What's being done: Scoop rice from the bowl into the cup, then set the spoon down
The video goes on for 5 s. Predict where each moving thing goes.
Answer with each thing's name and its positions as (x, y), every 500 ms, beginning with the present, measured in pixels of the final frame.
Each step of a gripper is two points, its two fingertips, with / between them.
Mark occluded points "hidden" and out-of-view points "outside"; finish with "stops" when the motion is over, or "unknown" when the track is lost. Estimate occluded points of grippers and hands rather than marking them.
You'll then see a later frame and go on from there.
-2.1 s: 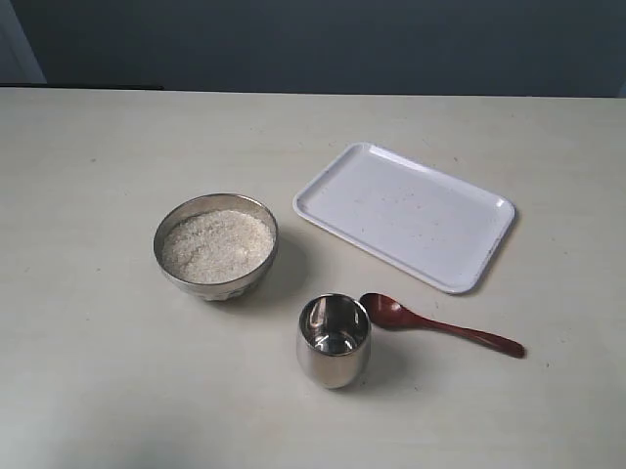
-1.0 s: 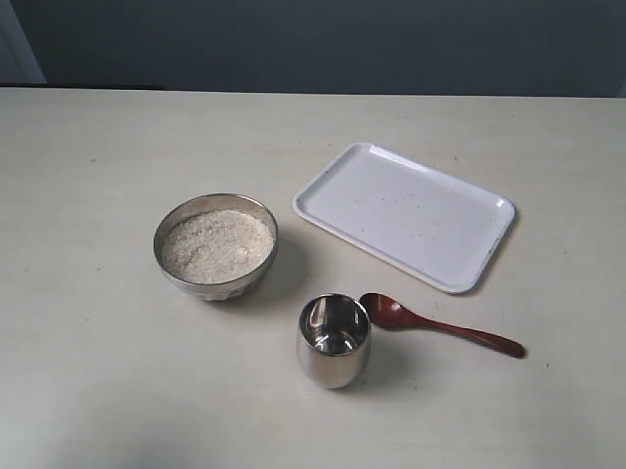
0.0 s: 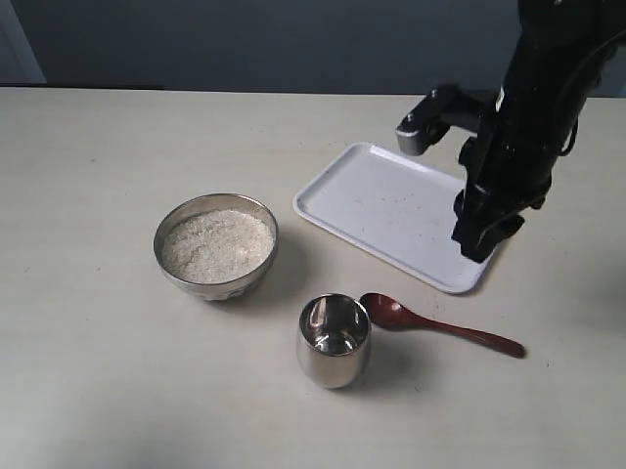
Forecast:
dark red wooden spoon: (435, 324) (435, 324) (435, 324) (437, 321) (442, 300) (428, 235) (364, 125) (291, 179) (276, 195) (257, 211) (256, 202)
robot's right gripper: (471, 260)/(487, 235) (508, 354)/(521, 325) (490, 350)/(503, 322) (489, 366)/(501, 339) (496, 363)/(502, 349) (488, 286)/(494, 272) (422, 119)/(420, 100) (341, 162)/(333, 147) (321, 158)/(311, 145) (298, 177)/(287, 165) (299, 145)/(287, 134)

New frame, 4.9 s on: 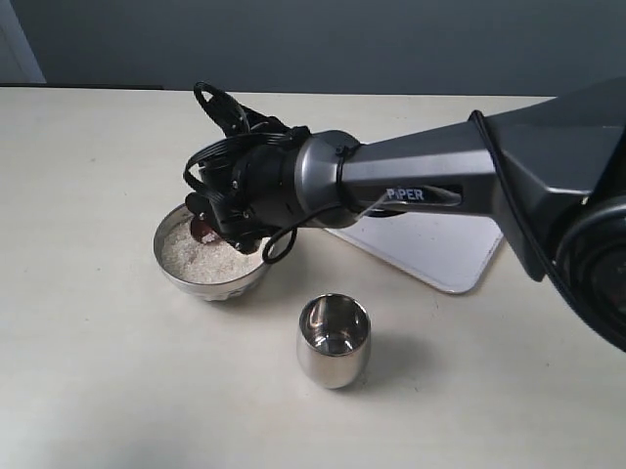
dark red wooden spoon: (254, 200) (262, 210) (271, 219) (263, 221) (257, 225) (270, 223) (279, 219) (264, 205) (266, 205) (274, 210) (275, 213)
steel bowl of rice: (216, 246) (223, 246) (229, 246) (223, 246) (217, 246) stops
robot's right gripper: (293, 152)/(281, 140) (296, 164)/(284, 153) (307, 193)/(295, 182) (309, 199)/(298, 188) (298, 208)/(289, 195) (326, 205)/(317, 192) (337, 206)/(328, 193) (323, 192)/(315, 178) (336, 198)/(329, 184) (338, 204)/(330, 190) (337, 205)/(330, 191)

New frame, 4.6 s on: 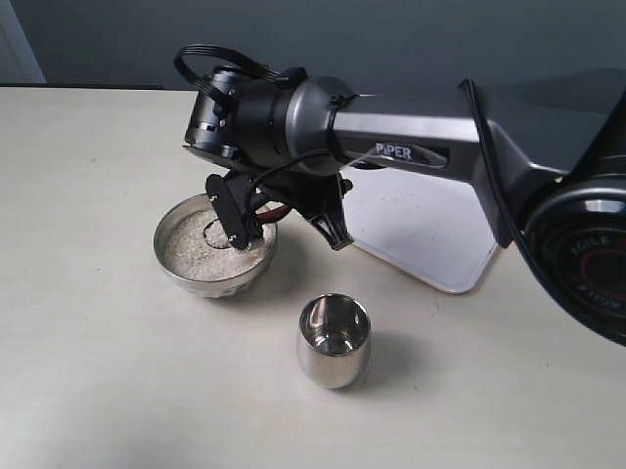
dark red wooden spoon: (276, 211) (275, 213) (274, 215) (277, 214) (280, 212) (284, 212) (277, 206) (259, 197) (265, 196) (285, 206) (283, 219)
robot's right gripper: (338, 204)/(330, 190) (337, 205)/(330, 191) (335, 210)/(328, 196) (335, 203)/(329, 188) (346, 213)/(339, 199) (349, 210)/(343, 195) (336, 197)/(329, 182) (311, 190)/(305, 176) (320, 187)/(314, 173) (349, 202)/(343, 187) (347, 215)/(341, 200)

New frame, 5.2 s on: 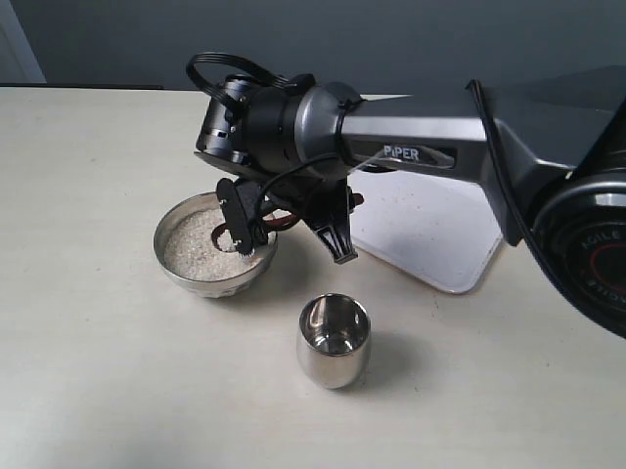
dark red wooden spoon: (284, 221) (279, 211) (288, 220) (303, 230) (340, 245) (375, 261) (390, 290) (382, 288) (383, 284) (401, 297) (396, 296)
robot's right gripper: (347, 216)/(341, 201) (346, 213)/(340, 197) (351, 220)/(345, 204) (370, 228)/(364, 212) (413, 250)/(407, 233) (452, 271)/(446, 252) (469, 297)/(464, 278) (456, 293)/(451, 273) (457, 290)/(451, 270) (464, 287)/(457, 267) (473, 280)/(463, 262)

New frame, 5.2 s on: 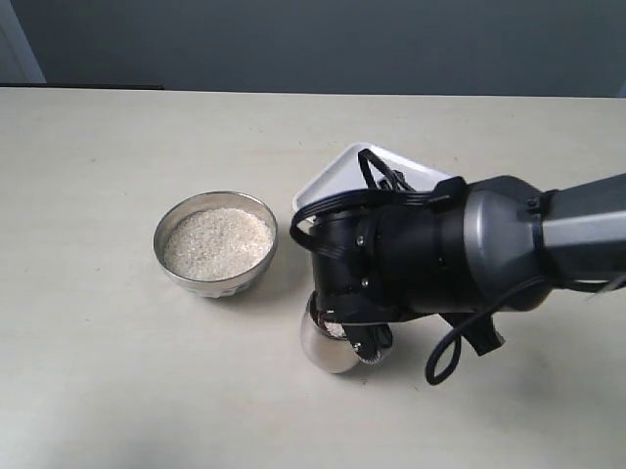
dark red wooden spoon: (391, 293) (386, 277) (382, 266) (378, 264) (374, 265) (374, 260) (374, 258) (377, 257) (382, 255) (378, 257) (383, 263)
robot's right gripper: (467, 268)/(455, 250) (460, 247)/(447, 231) (440, 238)/(426, 222) (430, 236)/(416, 221) (429, 237)/(415, 221) (431, 228)/(417, 213) (431, 231)/(418, 215) (448, 229)/(435, 213) (443, 220)/(431, 203) (436, 230)/(426, 212) (450, 249)/(441, 231)

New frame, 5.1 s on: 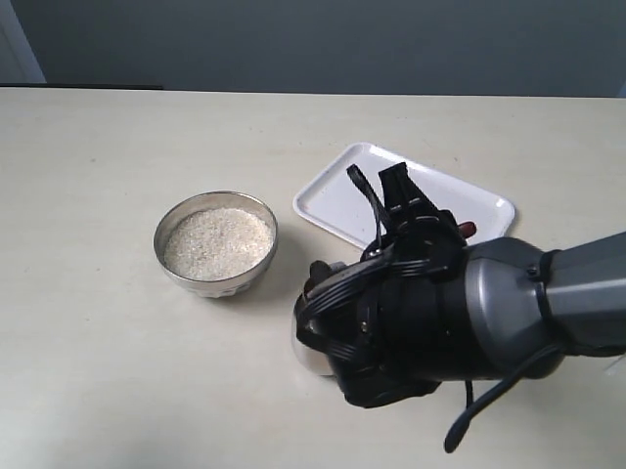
dark red wooden spoon: (384, 264) (383, 256) (381, 263) (375, 270) (390, 279) (388, 278) (379, 289) (378, 287) (377, 289) stops
robot's right gripper: (452, 248)/(444, 230) (453, 255)/(449, 235) (454, 259)/(451, 239) (442, 271)/(438, 251) (467, 294)/(466, 274) (458, 286)/(458, 266) (447, 300)/(449, 281) (446, 298)/(449, 279) (443, 294)/(447, 275) (434, 290)/(436, 271) (442, 284)/(443, 265)

